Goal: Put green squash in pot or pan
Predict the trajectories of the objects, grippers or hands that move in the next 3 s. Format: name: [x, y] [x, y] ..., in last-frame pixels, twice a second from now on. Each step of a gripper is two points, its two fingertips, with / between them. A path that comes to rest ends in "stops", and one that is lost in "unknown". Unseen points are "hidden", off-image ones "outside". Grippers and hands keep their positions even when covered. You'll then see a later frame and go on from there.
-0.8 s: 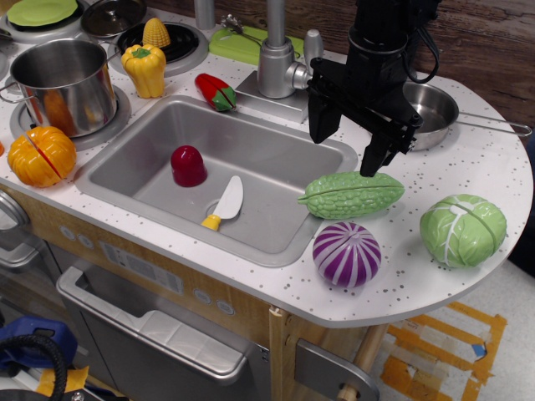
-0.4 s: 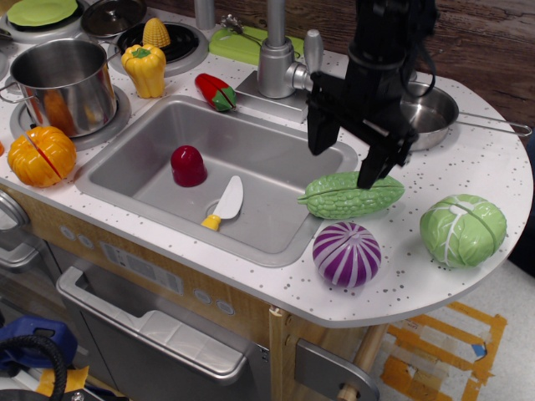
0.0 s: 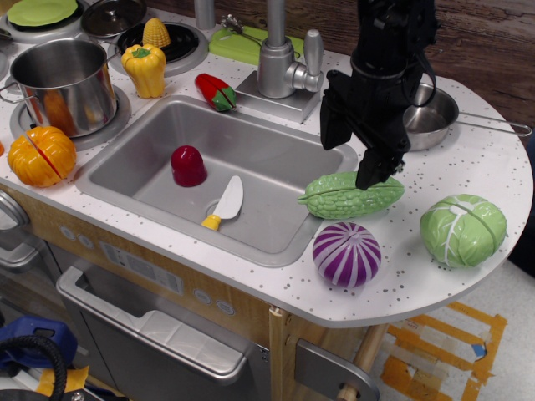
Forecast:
bumpy green squash: [352, 195] [355, 196] [353, 192] [357, 160] [376, 122] [395, 95] [400, 101]
black gripper: [328, 148]/[362, 188] [327, 173]/[358, 214] [321, 182]/[346, 221] [323, 155]/[347, 194] [342, 115]/[363, 154] [361, 83]/[377, 121] [363, 75]/[378, 115]

